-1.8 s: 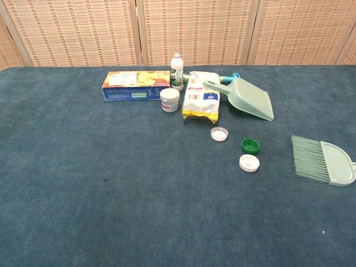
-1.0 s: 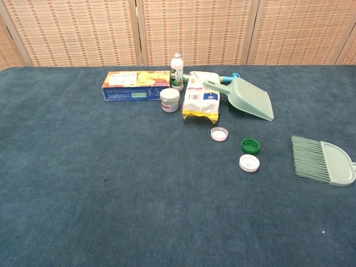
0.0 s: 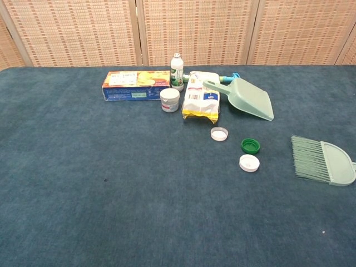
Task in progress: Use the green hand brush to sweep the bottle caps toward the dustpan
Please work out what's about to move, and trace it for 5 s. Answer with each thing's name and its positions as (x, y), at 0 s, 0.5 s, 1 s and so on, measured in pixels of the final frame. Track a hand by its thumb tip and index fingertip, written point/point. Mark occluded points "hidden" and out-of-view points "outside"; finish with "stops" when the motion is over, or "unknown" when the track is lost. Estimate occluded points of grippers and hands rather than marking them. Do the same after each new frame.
green hand brush: (330, 162) (331, 162) (328, 163) (325, 162) (322, 152) (311, 133) (285, 115) (251, 120) (230, 135) (242, 138) (255, 142)
five-fingered robot hand: outside outside (355, 175)/(353, 164) (355, 173)/(351, 161) (355, 160)/(348, 147) (345, 135)/(337, 122) (319, 114)/(309, 101) (283, 112)/(271, 101) (256, 116)/(243, 109) (268, 112)/(253, 107) (279, 116)/(264, 111)

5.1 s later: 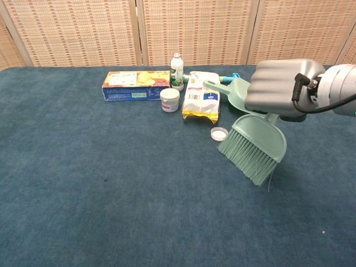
green hand brush: (257, 143) (274, 137) (303, 130) (338, 119) (338, 97) (280, 104) (230, 120) (232, 121) (249, 119) (262, 116) (243, 93)
five-fingered robot hand: (281, 117)/(266, 112) (300, 112)/(284, 107) (325, 107)/(308, 102) outside (355, 60)/(353, 55) (309, 81)/(299, 75) (258, 100)/(244, 94) (259, 103)/(245, 97) (277, 102)/(263, 96) (290, 95)/(276, 90) (277, 83)/(262, 74)

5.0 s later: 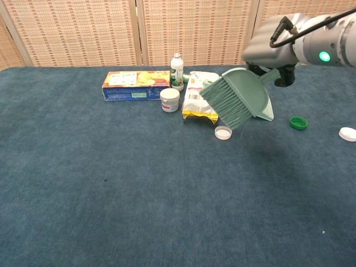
green hand brush: (243, 93) (212, 106) (208, 109) (217, 107) (229, 100) (219, 101) (235, 96) (226, 116) (233, 120) (256, 119) (275, 115)
translucent bottle cap: (223, 133) (223, 133) (223, 133) (226, 134) (228, 136) (228, 136) (228, 136) hidden hidden hidden (231, 133)
five-fingered robot hand: (277, 83)/(262, 74) (246, 96)/(233, 86) (239, 98)/(225, 91) (248, 96)/(233, 89) (260, 89)/(245, 84) (253, 91)/(240, 82) (270, 87)/(255, 77) (256, 108)/(243, 97) (260, 115)/(247, 105) (285, 114)/(272, 103) (305, 109)/(292, 97)

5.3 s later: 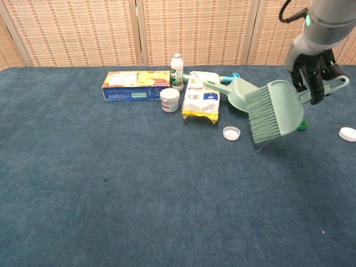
green hand brush: (283, 108) (238, 105) (248, 107) (274, 103) (303, 106) (340, 96) (305, 98) (286, 111) (296, 118) (323, 116) (343, 112)
translucent bottle cap: (231, 133) (231, 133) (234, 132) (245, 125) (283, 135) (305, 137) (305, 137) (305, 137) (305, 137) (305, 137) hidden
five-fingered robot hand: (315, 102)/(301, 90) (264, 105)/(255, 92) (275, 106)/(264, 93) (301, 101)/(289, 89) (345, 85)/(329, 73) (355, 77)/(355, 61) (335, 80)/(327, 67) (317, 98)/(306, 85) (329, 110)/(317, 96) (353, 110)/(339, 96) outside

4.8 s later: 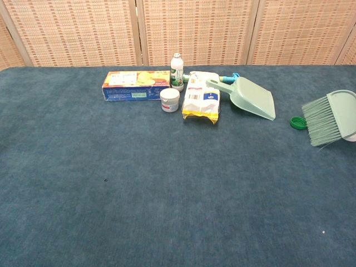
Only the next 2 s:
green hand brush: (339, 115) (349, 108) (315, 96) (288, 121) (287, 142)
five-fingered robot hand: outside outside (345, 77)/(334, 65) (318, 111)/(308, 98) (316, 139)/(306, 127)

